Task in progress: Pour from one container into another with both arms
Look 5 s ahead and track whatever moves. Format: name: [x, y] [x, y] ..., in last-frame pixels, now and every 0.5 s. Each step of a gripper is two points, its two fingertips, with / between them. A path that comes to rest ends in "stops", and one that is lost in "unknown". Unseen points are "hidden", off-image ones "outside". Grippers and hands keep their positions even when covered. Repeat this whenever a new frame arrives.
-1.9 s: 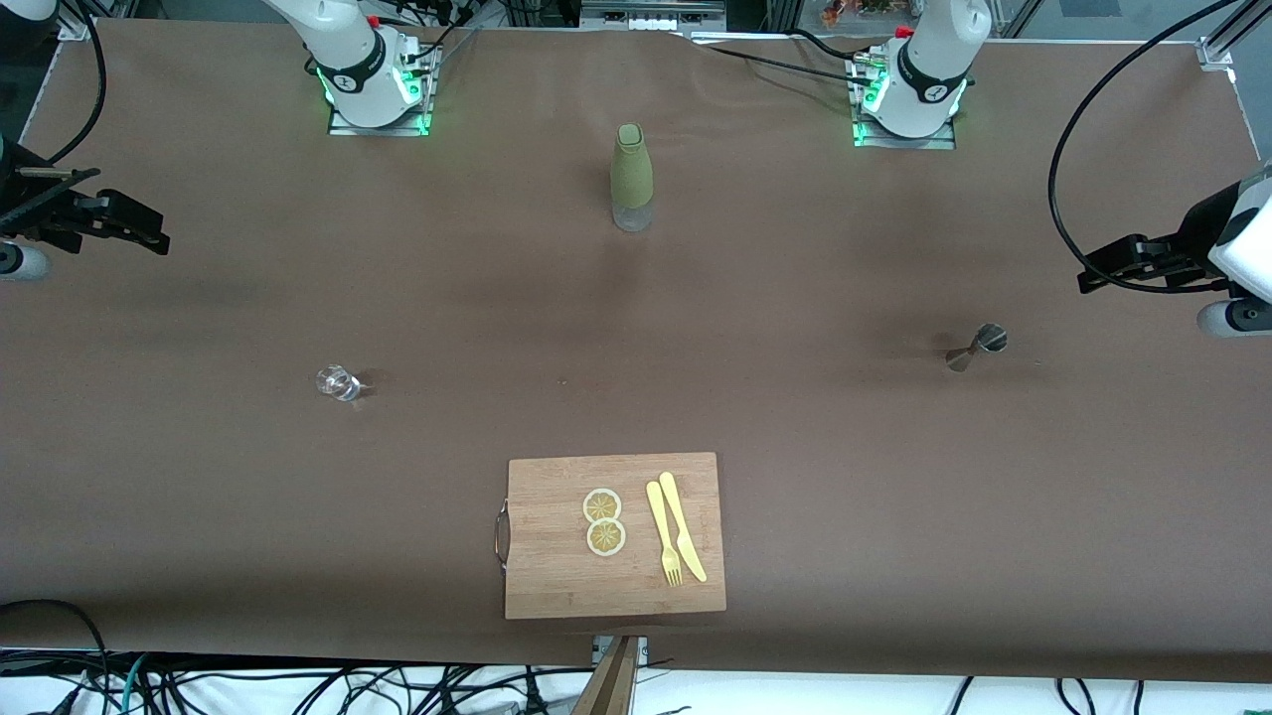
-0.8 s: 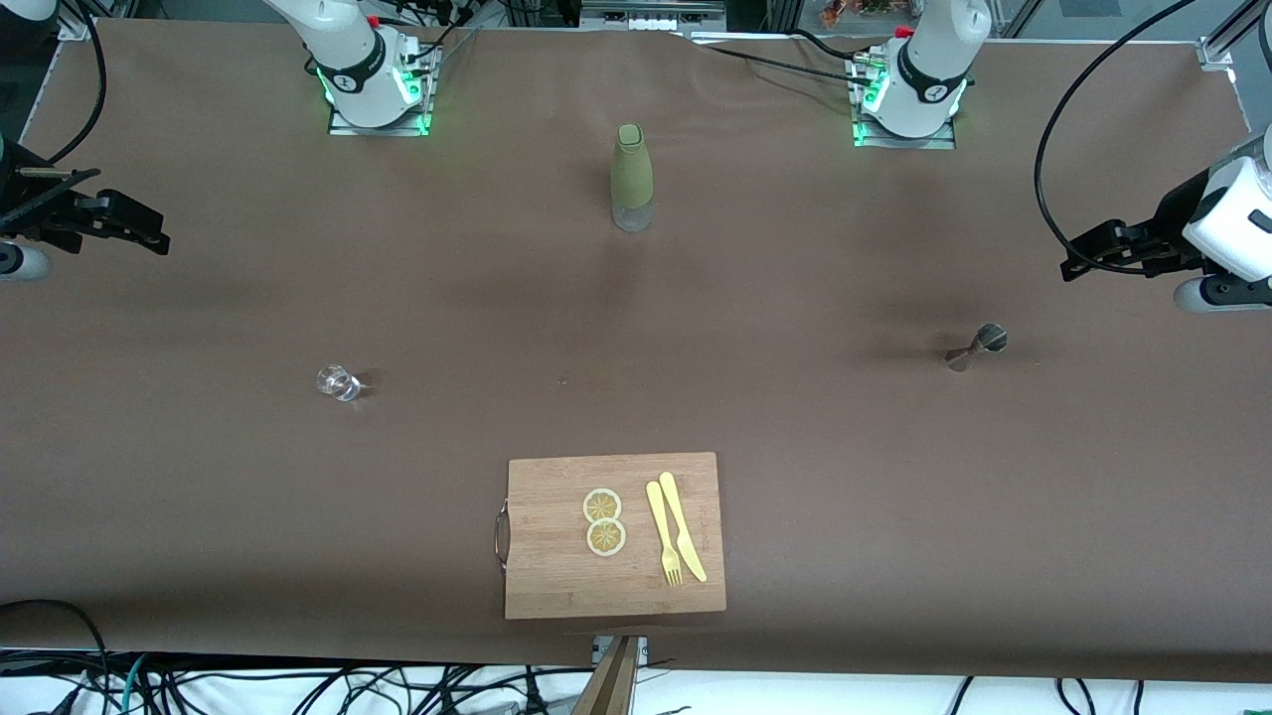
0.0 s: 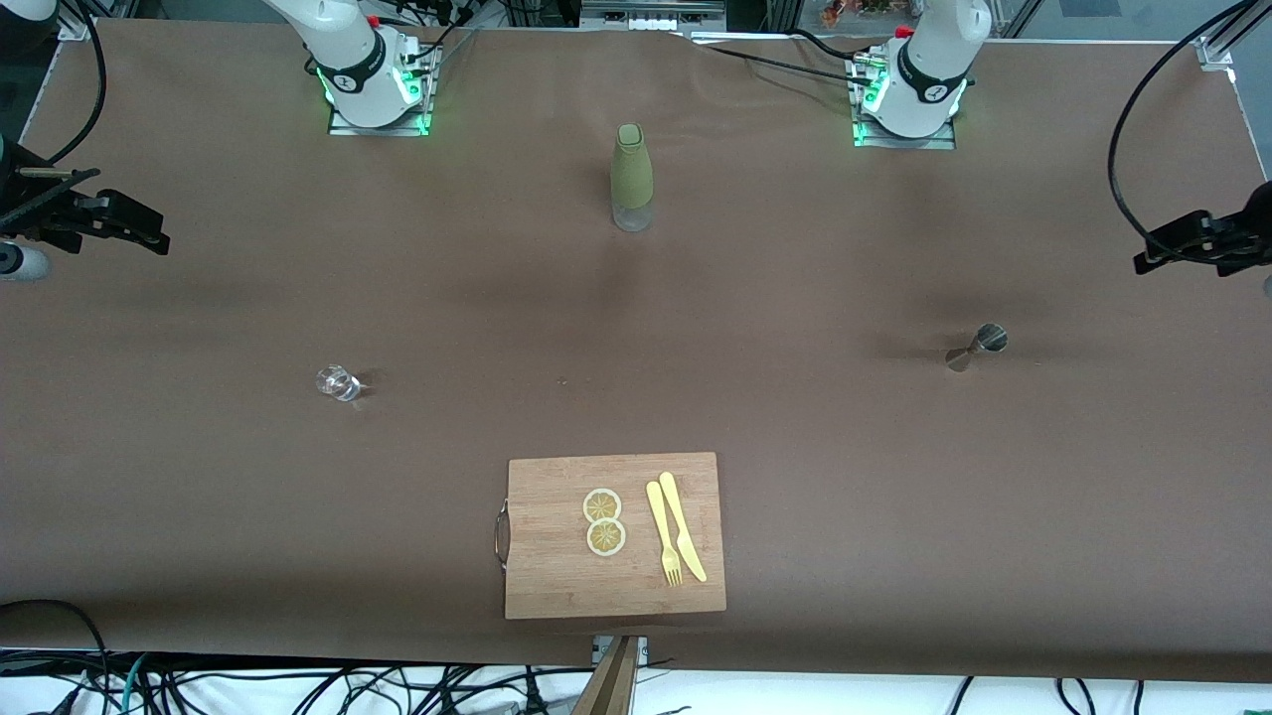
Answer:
robot's left gripper: [1139, 266]/[1214, 268] [1169, 257]/[1247, 266] [1187, 255]/[1261, 266] [1169, 261]/[1235, 280] [1161, 261]/[1220, 292] [1179, 283]/[1223, 334] [1174, 265]/[1198, 327] [1140, 264]/[1152, 326] [1106, 280]/[1113, 338] [1060, 301]/[1066, 357] [1029, 310]/[1035, 362]
robot's right gripper: [80, 246]/[162, 248] [80, 246]/[162, 248] [82, 247]/[163, 248] [103, 265]/[181, 260] [103, 293]/[171, 264] [148, 319]/[196, 277] [179, 337]/[214, 291] [189, 358]/[209, 308] [231, 386]/[241, 333] [263, 407]/[273, 354] [284, 409]/[295, 357]

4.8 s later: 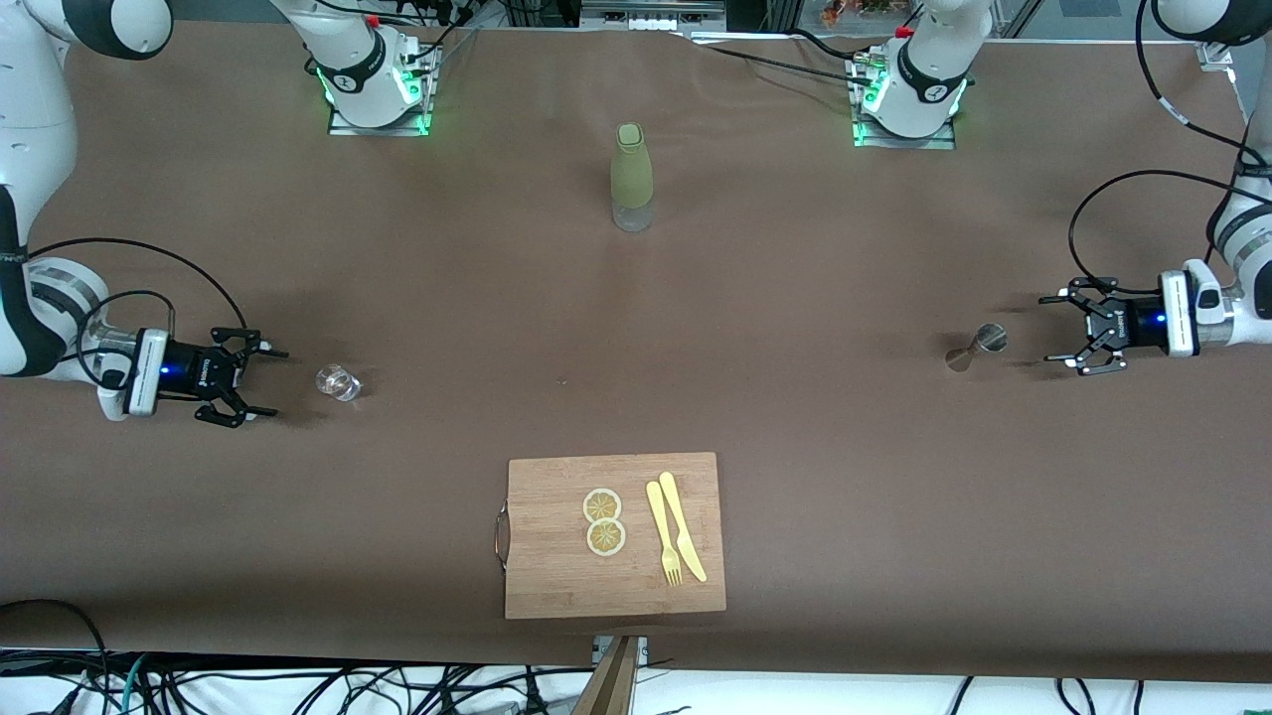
metal jigger: [978, 348] [978, 348] [978, 348] [978, 348] [978, 348] [978, 348] [978, 348] [973, 351] [956, 359] [927, 365] [874, 366]
robot's left gripper: [1041, 305]/[1046, 359] [1015, 314]/[1023, 365] [999, 322]/[1008, 373] [969, 327]/[979, 378] [962, 329]/[971, 380] [942, 335]/[950, 381] [938, 351]/[941, 366] [938, 356]/[939, 361] [926, 361]/[927, 366] [893, 364]/[894, 369] [838, 363]/[838, 368]
robot's right gripper: [275, 410]/[286, 357] [298, 408]/[308, 356] [312, 406]/[320, 354] [327, 405]/[333, 354] [331, 410]/[338, 359] [338, 412]/[344, 361] [338, 412]/[344, 361] [337, 415]/[343, 367] [347, 412]/[351, 368] stops

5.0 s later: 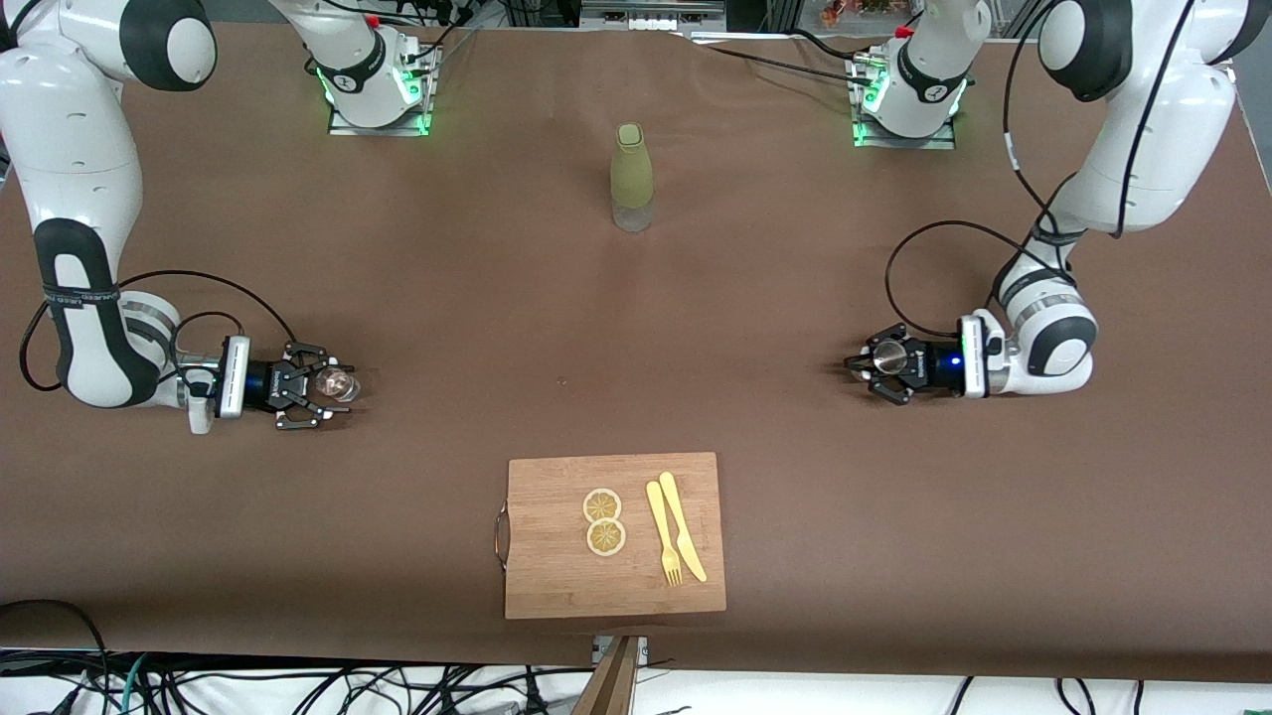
small clear glass: [340, 385] [339, 389] [336, 393] [348, 400] [384, 404] [436, 404] [468, 400] [497, 392] [525, 381] [544, 370] [551, 363]
metal jigger: [878, 365] [836, 375] [796, 383] [770, 382] [747, 379] [716, 376] [687, 373] [660, 369] [631, 365] [607, 360] [594, 355]
robot's left gripper: [843, 362]/[844, 368] [799, 379]/[800, 384] [761, 385]/[762, 390] [730, 381]/[731, 386] [715, 380]/[716, 386] [682, 379]/[683, 384] [654, 375]/[655, 380] [626, 374]/[628, 379] [598, 370]/[599, 376] [572, 362]/[573, 366] [563, 358]/[564, 363]
robot's right gripper: [348, 409]/[352, 369] [351, 403]/[354, 375] [352, 406]/[354, 379] [358, 416]/[360, 388] [397, 422]/[398, 392] [450, 424]/[452, 394] [476, 417]/[478, 387] [511, 408]/[514, 377] [532, 401]/[534, 370] [545, 392]/[546, 360] [549, 380]/[549, 350]

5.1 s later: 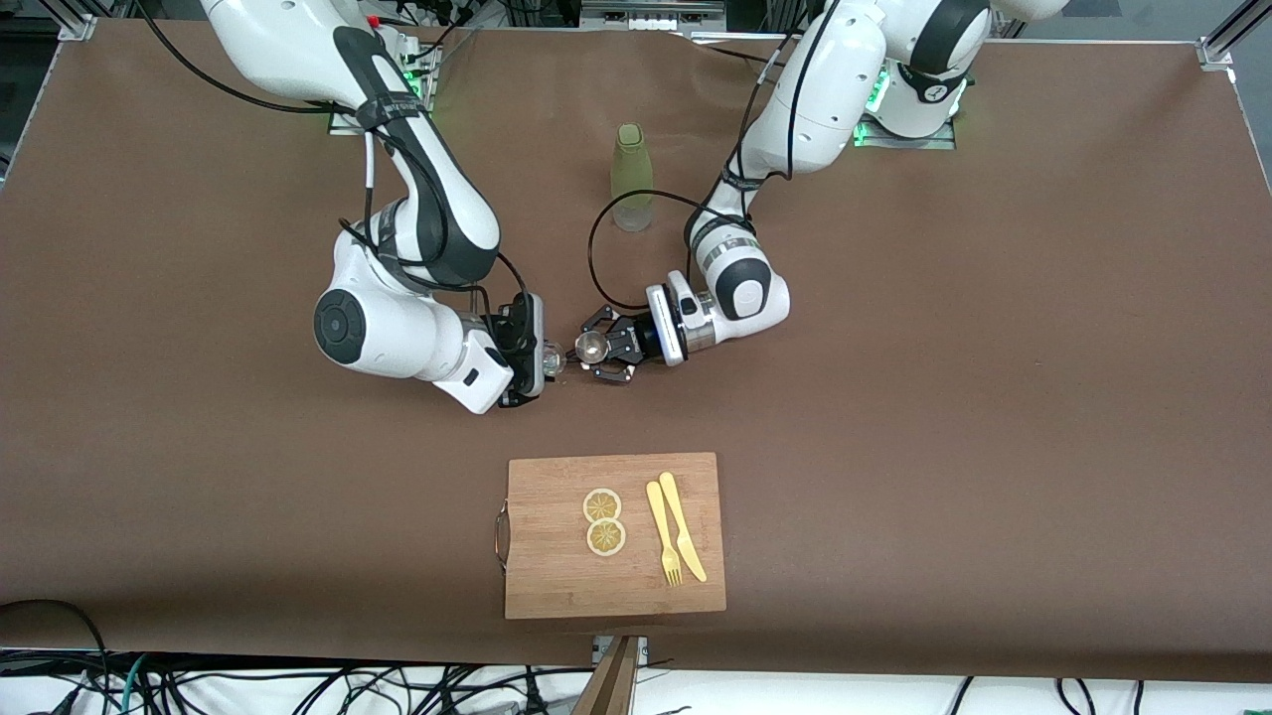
small clear glass: [551, 362] [556, 351] [563, 342] [570, 340] stops
robot's right gripper: [548, 379]/[547, 348] [550, 361]/[549, 331] stops

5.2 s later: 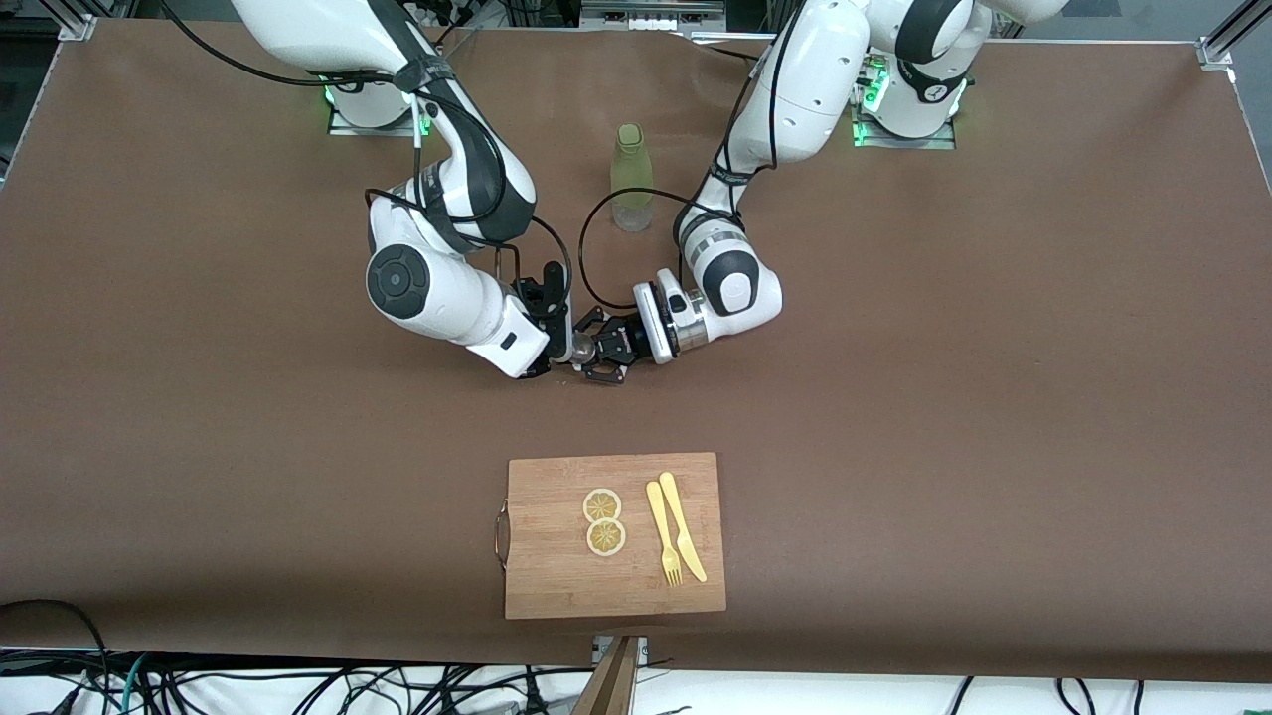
small clear glass: [580, 340] [565, 346] [524, 356] [466, 367] [413, 371] [366, 363] [340, 353] [335, 359] [328, 369] stops
metal jigger: [582, 353] [580, 353] [581, 354] [585, 358] [614, 387] [665, 422] [743, 440] [824, 437] [890, 418] [938, 401] [954, 391]
robot's left gripper: [553, 360]/[555, 365] [553, 360]/[555, 365] [554, 361]/[556, 366] [556, 362]/[557, 367] [584, 397]/[586, 402] [632, 434]/[634, 439] [709, 451]/[711, 456] [792, 443]/[794, 449] [854, 421]/[855, 427] [906, 400]/[907, 405] [922, 390]/[923, 395]
robot's right gripper: [552, 355]/[551, 326] [542, 363]/[542, 333] [521, 374]/[524, 343] [471, 385]/[475, 352] [431, 390]/[434, 358] [382, 383]/[385, 352] [355, 368]/[358, 339] [354, 375]/[359, 348] [343, 388]/[349, 362] stops

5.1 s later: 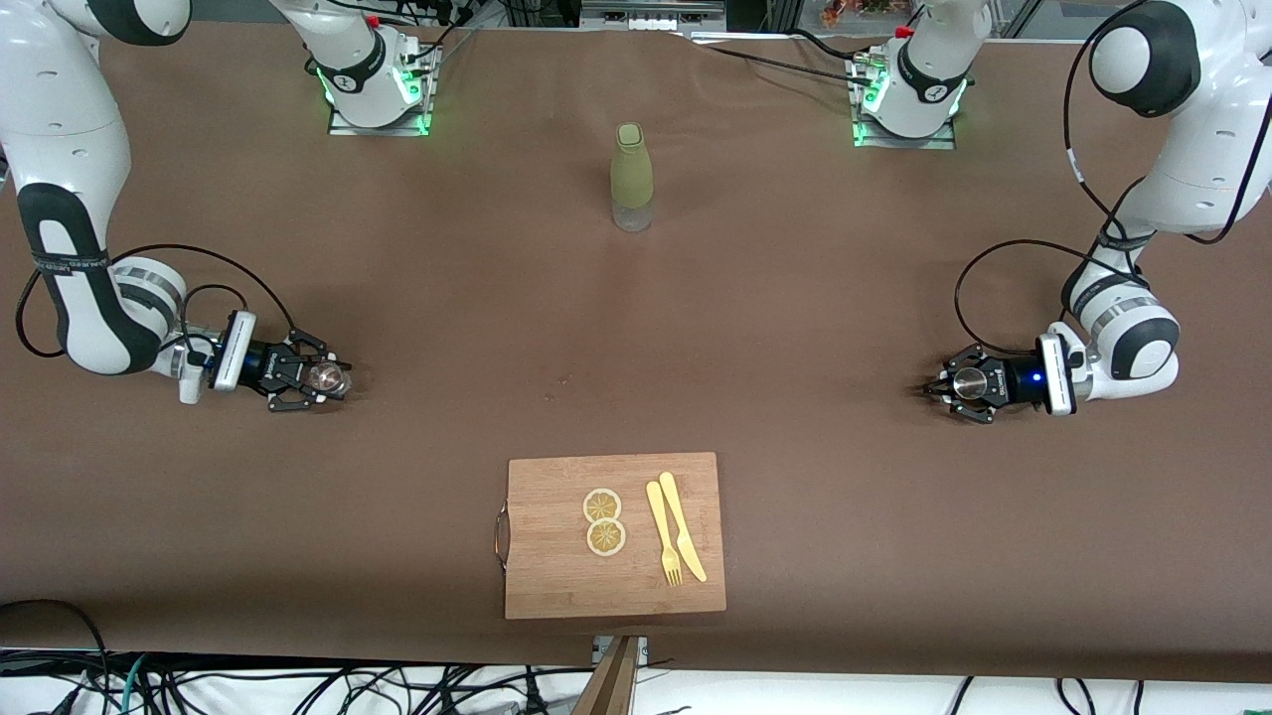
robot's left gripper: [923, 389]/[924, 394] [920, 382]/[921, 386] [922, 378]/[923, 385] [922, 367]/[927, 393] [934, 353]/[942, 403] [960, 351]/[967, 402] [1014, 344]/[1017, 396] [1061, 347]/[1058, 404] [1070, 340]/[1072, 394] [1041, 318]/[1059, 364] [1025, 295]/[1073, 328]
robot's right gripper: [342, 396]/[349, 368] [319, 407]/[333, 358] [286, 398]/[300, 350] [213, 379]/[234, 327] [187, 360]/[225, 312] [209, 338]/[266, 306] [233, 301]/[300, 293] [158, 250]/[237, 250] [66, 223]/[152, 231] [65, 220]/[147, 227] [75, 225]/[155, 232]

